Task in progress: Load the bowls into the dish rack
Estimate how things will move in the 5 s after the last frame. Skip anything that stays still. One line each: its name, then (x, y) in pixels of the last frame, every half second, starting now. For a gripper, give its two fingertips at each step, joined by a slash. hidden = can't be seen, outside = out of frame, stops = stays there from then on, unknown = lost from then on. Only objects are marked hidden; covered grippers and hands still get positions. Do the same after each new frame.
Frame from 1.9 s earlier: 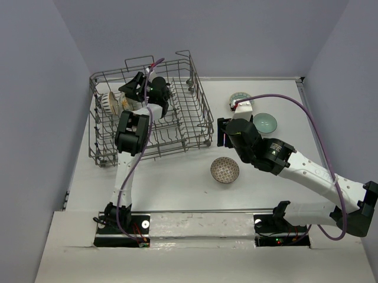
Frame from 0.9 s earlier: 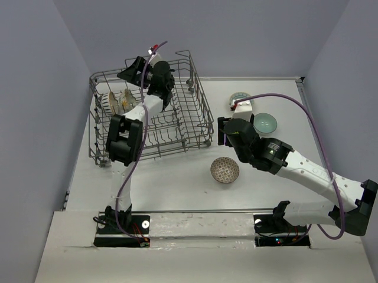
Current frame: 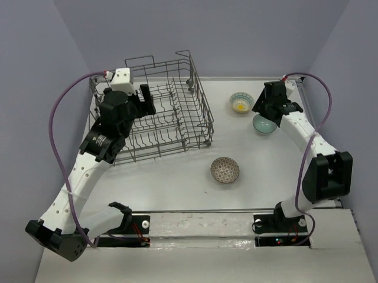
patterned bowl with yellow centre: (241, 102) (241, 102) (241, 102) (241, 102) (241, 104) (247, 92) (224, 90) (207, 97) (191, 105) (185, 108) (186, 106)
robot's left gripper: (130, 98)/(152, 96) (130, 108)/(152, 107) (130, 107)/(151, 106) (130, 109)/(152, 108) (131, 109)/(152, 108) (136, 105)/(157, 102) (150, 100)/(169, 98) (162, 99)/(179, 98) (169, 104)/(183, 103) (173, 103)/(178, 103) (174, 105)/(180, 104)
robot's right gripper: (258, 109)/(270, 115) (246, 91)/(257, 96) (250, 95)/(261, 100) (247, 107)/(256, 111) (249, 105)/(249, 105) (265, 92)/(265, 92) (241, 87)/(241, 87) (209, 102)/(209, 102) (197, 105)/(197, 105) stops

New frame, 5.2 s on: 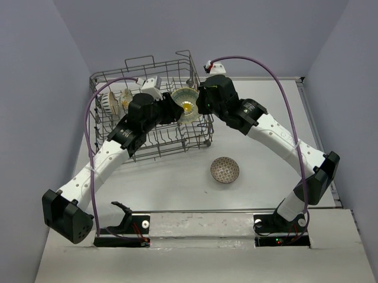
patterned bowl with yellow centre: (185, 105) (184, 105) (181, 106) (168, 91) (141, 68) (134, 79) (135, 84) (135, 82) (135, 80) hidden hidden
robot's left gripper: (175, 109)/(183, 108) (177, 107)/(177, 107) (173, 108)/(174, 108) (158, 92)/(158, 92) (129, 66)/(129, 66) (127, 73)/(127, 73) (129, 84)/(129, 84) (128, 84)/(128, 84) (126, 78)/(127, 79) (133, 56)/(133, 56) (135, 72)/(135, 72)
robot's right gripper: (197, 101)/(197, 101) (196, 102)/(196, 102) (191, 100)/(201, 99) (210, 98)/(222, 97) (226, 117)/(239, 116) (231, 123)/(243, 122) (231, 125)/(244, 124) stops

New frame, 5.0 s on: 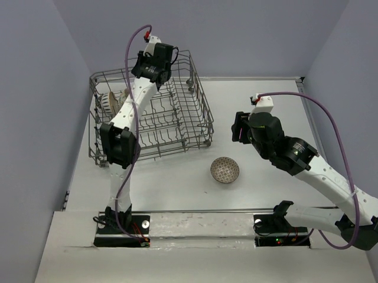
patterned bowl with yellow centre: hidden (134, 86) (132, 87) (132, 87) (136, 86) (140, 88) (143, 91) (144, 95) (145, 98) stops
robot's left gripper: (135, 72)/(135, 72) (130, 85)/(130, 85) (125, 86)/(126, 86) (125, 85)/(125, 85) (132, 85)/(132, 85) (134, 87)/(134, 87) (136, 88)/(137, 88) (138, 91)/(139, 92) (136, 91)/(143, 95) (137, 85)/(147, 89) (144, 82)/(158, 85)

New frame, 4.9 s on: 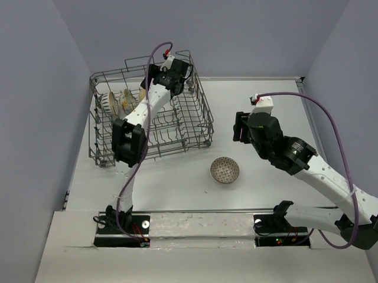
brown lattice-patterned bowl: (225, 170) (225, 170) (225, 170) (225, 170) (224, 169) (224, 152) (222, 119) (195, 105) (180, 107) (170, 109) (169, 110)
robot's left gripper: (142, 85)/(154, 88) (135, 78)/(156, 77) (130, 107)/(150, 106) (128, 113)/(148, 112) (129, 115)/(149, 114) (129, 115)/(149, 114) (131, 115)/(150, 113) (134, 115)/(153, 113) (135, 116)/(153, 113) (137, 119)/(156, 116) (138, 120)/(156, 117)
robot's right gripper: (234, 126)/(248, 125) (248, 125)/(263, 126) (236, 152)/(248, 153) (232, 167)/(242, 170) (230, 170)/(233, 171) (237, 167)/(237, 167) (235, 121)/(235, 121) (203, 105)/(203, 105) (189, 105)/(189, 105) (183, 107)/(183, 107) (183, 107)/(183, 107)

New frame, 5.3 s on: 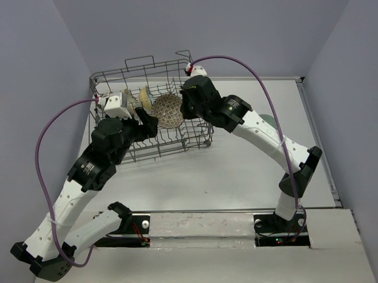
brown lattice-patterned bowl: (168, 111) (171, 109) (173, 106) (176, 105) (174, 108) (170, 111) (172, 111) (173, 112) (171, 112) (152, 106) (115, 113)
robot's left gripper: (139, 120)/(157, 118) (140, 121)/(159, 119) (142, 116)/(160, 116) (134, 104)/(155, 106) (137, 110)/(157, 111) (148, 114)/(166, 115) (150, 113)/(168, 114) (159, 113)/(164, 113) (163, 113)/(163, 113) (133, 109)/(133, 109) (97, 116)/(97, 116)
robot's right gripper: (182, 108)/(182, 108) (183, 105)/(183, 105) (188, 100)/(188, 100) (193, 101)/(193, 101) (188, 104)/(188, 104) (185, 106)/(185, 106) (186, 106)/(186, 106) (186, 108)/(186, 108) (181, 106)/(195, 102) (206, 109)/(222, 106) (211, 125)/(227, 123)

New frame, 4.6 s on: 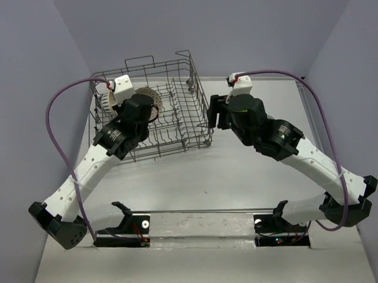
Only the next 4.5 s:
brown lattice-patterned bowl: (146, 104) (110, 115) (106, 118) (108, 120) (109, 121) (115, 123) (115, 123) stops
robot's left gripper: (130, 108)/(130, 108) (97, 116)/(97, 116) (98, 117)/(98, 117) (105, 118)/(105, 118) (106, 119)/(106, 119) (112, 121)/(112, 121) (113, 121)/(113, 121) (115, 120)/(116, 120) (115, 120)/(117, 120) (116, 120)/(120, 121)
robot's right gripper: (207, 110)/(223, 107) (211, 126)/(227, 123) (214, 131)/(229, 128) (217, 132)/(233, 129) (218, 133)/(234, 129) (219, 133)/(236, 130) (220, 133)/(236, 129) (221, 132)/(238, 129) stops

